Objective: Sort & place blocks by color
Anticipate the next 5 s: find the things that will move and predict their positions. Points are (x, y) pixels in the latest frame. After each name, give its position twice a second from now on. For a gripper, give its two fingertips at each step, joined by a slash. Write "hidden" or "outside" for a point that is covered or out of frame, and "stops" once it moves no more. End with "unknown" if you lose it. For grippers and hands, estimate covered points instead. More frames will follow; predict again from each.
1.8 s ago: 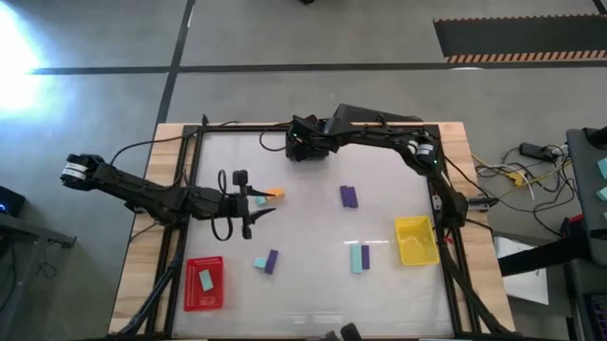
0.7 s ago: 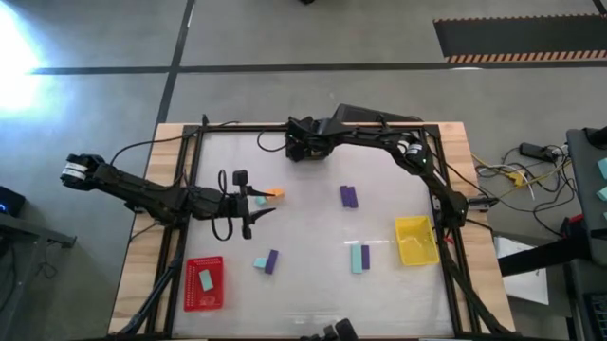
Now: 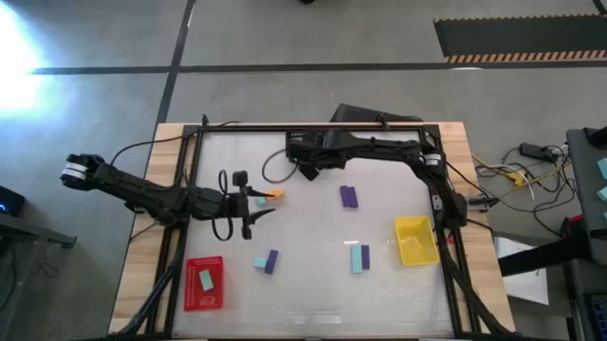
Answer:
orange block: (278, 192) (278, 192) (278, 192) (278, 192) hidden hidden (278, 192) (278, 192) (278, 192) (282, 188) (292, 177)
robot's left gripper: (274, 196)/(275, 207) (273, 197)/(274, 207) (272, 192)/(274, 202) (275, 196)/(278, 204) (282, 192)/(285, 200) (281, 187)/(284, 196) (279, 183)/(284, 195) (279, 184)/(283, 195) (280, 185)/(283, 194) (283, 184)/(286, 191) (295, 173)/(298, 180)
robot's right gripper: (323, 154)/(330, 148) (347, 164)/(352, 159) (348, 181)/(353, 176) (340, 187)/(344, 183) (340, 189)/(343, 184) (340, 189)/(343, 184) (340, 189)/(343, 184) (340, 189)/(343, 184) (340, 189)/(343, 184) (340, 193)/(343, 188) (339, 201)/(342, 196)

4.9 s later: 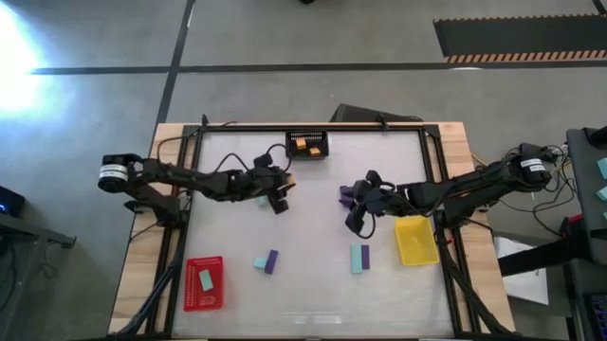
orange block: (289, 180) (303, 167) (305, 159) (304, 151) (303, 143) (304, 150) stops
robot's left gripper: (292, 175)/(295, 182) (305, 162)/(308, 169) (309, 138)/(312, 144) (300, 135)/(304, 140) (297, 136)/(303, 142) (300, 140)/(305, 147) (303, 188)/(306, 199) (298, 216)/(299, 227) (280, 199)/(282, 209) (277, 197)/(280, 207) (277, 195)/(280, 205)
robot's right gripper: (339, 200)/(342, 195) (340, 201)/(342, 195) (345, 198)/(346, 192) (351, 196)/(353, 190) (351, 197)/(352, 191) (350, 196)/(352, 191) (350, 196)/(352, 190) (348, 194)/(350, 188) (347, 193)/(349, 187) (346, 193)/(348, 187) (342, 195)/(344, 189)

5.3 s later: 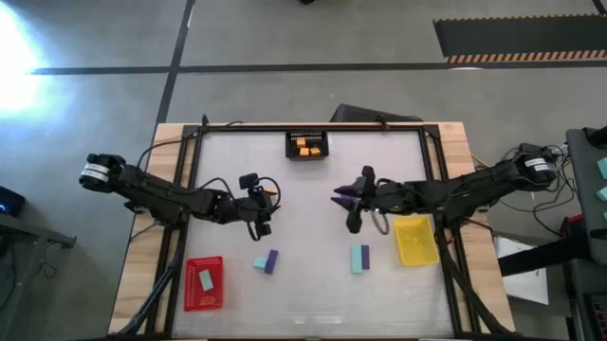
robot's right gripper: (331, 197)/(333, 192) (337, 193)/(339, 189) (344, 191)/(344, 191) (353, 194)/(353, 194) (352, 194)/(352, 194) (357, 194)/(357, 194) (358, 194)/(358, 194) (356, 193)/(356, 193) stops

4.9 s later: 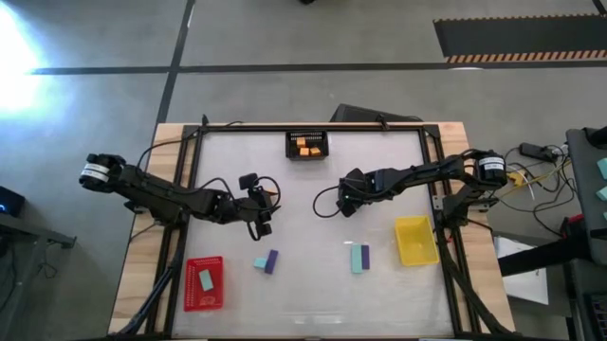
robot's right gripper: (354, 196)/(357, 193) (349, 195)/(358, 190) (353, 193)/(364, 190) (353, 193)/(363, 191) (354, 196)/(364, 193) (357, 194)/(362, 193) (352, 188)/(356, 186) (344, 203)/(348, 200) (378, 221)/(382, 218) (409, 240)/(414, 239) (412, 239)/(420, 236)

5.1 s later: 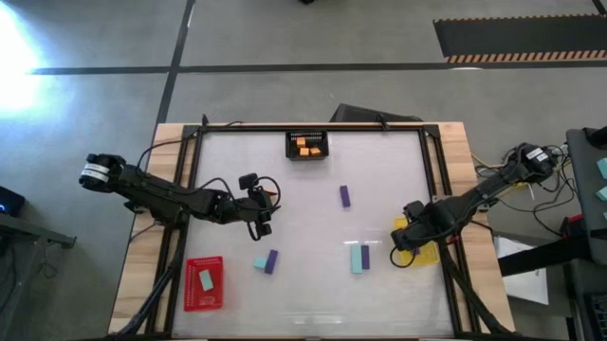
orange block: (269, 195) (269, 195) (269, 195) (269, 195) (269, 195) (269, 195) (269, 195) (270, 195) (282, 189) (288, 190) (283, 193)
robot's left gripper: (277, 195)/(280, 205) (277, 195)/(280, 205) (277, 195)/(280, 205) (277, 196)/(280, 206) (272, 184)/(277, 199) (268, 186)/(274, 200) (268, 186)/(274, 200) (269, 188)/(274, 197) (282, 184)/(284, 190) (292, 184)/(295, 191) (286, 191)/(286, 197)
robot's right gripper: (411, 239)/(420, 236) (391, 230)/(399, 225) (365, 213)/(369, 205) (344, 211)/(345, 205) (339, 194)/(340, 187) (340, 198)/(340, 191) (340, 198)/(340, 191) (340, 198)/(340, 191) (336, 196)/(336, 191) (309, 207)/(310, 205) (298, 202)/(300, 198)

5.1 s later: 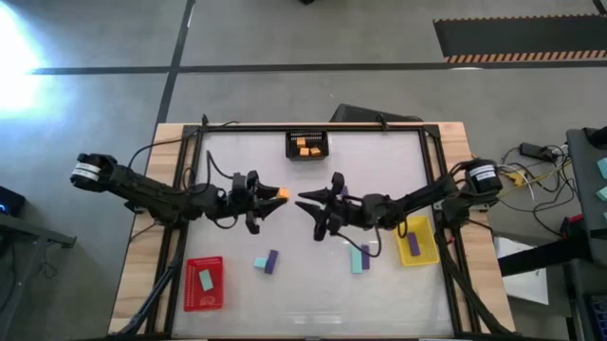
orange block: (282, 194) (282, 194) (282, 195) (284, 195) (285, 194) (291, 174) hidden hidden hidden (312, 143) (313, 144)
robot's left gripper: (286, 191)/(286, 198) (286, 191)/(286, 198) (286, 192)/(287, 198) (286, 191)/(287, 198) (283, 187)/(286, 205) (264, 176)/(272, 193) (257, 167)/(268, 183) (259, 169)/(269, 185) (259, 169)/(270, 185) (259, 169)/(270, 185) (262, 173)/(272, 189)
robot's right gripper: (296, 201)/(298, 195) (284, 205)/(289, 190) (281, 204)/(285, 191) (282, 200)/(284, 193) (285, 195)/(287, 188) (291, 167)/(294, 159) (307, 140)/(311, 136) (310, 136)/(316, 134) (313, 133)/(319, 131) (310, 135)/(319, 132) (318, 156)/(325, 149)

